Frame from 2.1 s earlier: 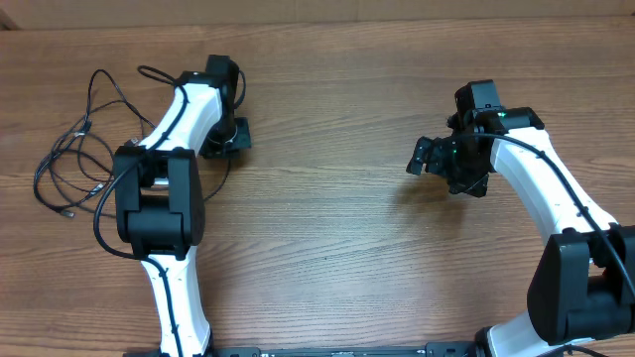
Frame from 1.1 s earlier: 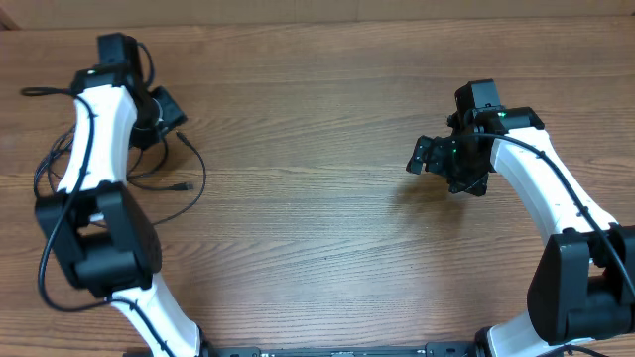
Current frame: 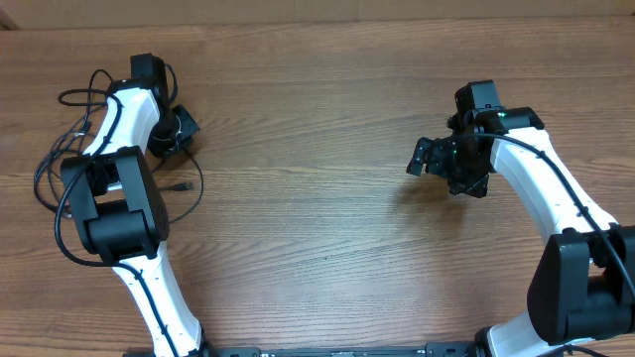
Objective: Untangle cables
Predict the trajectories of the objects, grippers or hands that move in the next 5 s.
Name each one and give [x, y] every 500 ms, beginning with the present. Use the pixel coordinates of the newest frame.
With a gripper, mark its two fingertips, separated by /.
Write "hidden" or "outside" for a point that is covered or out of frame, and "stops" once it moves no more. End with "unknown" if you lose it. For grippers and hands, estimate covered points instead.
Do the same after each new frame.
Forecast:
tangled black cables: [107, 166] [101, 162] [93, 162] stops
robot's left gripper: [183, 148]/[185, 147] [106, 103]/[107, 101] [3, 125]/[4, 123] outside [2, 229]/[12, 188] [87, 165]/[87, 165] [71, 182]/[71, 182] [73, 208]/[73, 208] [48, 162]/[52, 154] [176, 128]/[221, 115] [184, 177]/[234, 168]
robot's right gripper: [413, 174]/[457, 189] [413, 174]/[457, 189] [413, 174]/[457, 188] [413, 172]/[457, 187] [413, 173]/[457, 188] [413, 173]/[457, 188] [413, 174]/[457, 188] [413, 174]/[457, 189] [412, 170]/[457, 185] [401, 140]/[444, 147] [415, 195]/[463, 203]

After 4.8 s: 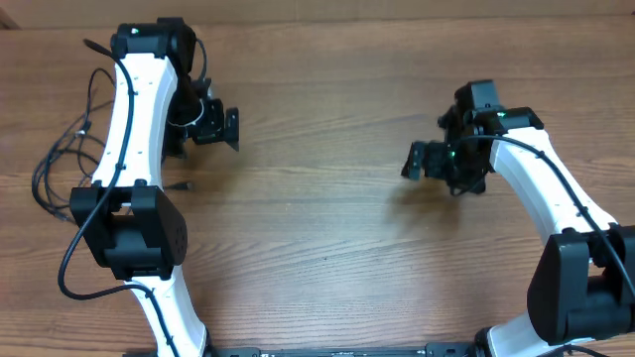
robot's left gripper: [188, 160]/[237, 151] [172, 184]/[225, 176] [166, 206]/[220, 200] [178, 213]/[228, 206] [186, 225]/[234, 218] [187, 226]/[234, 219] [187, 226]/[234, 219] [187, 226]/[234, 219] [175, 178]/[225, 172] [156, 185]/[212, 182] [167, 205]/[220, 203]
robot's right gripper: [408, 181]/[453, 190] [425, 186]/[475, 190] [451, 190]/[507, 193] [446, 194]/[501, 197] [458, 192]/[515, 189] [454, 200]/[508, 197] [459, 199]/[514, 198] stops

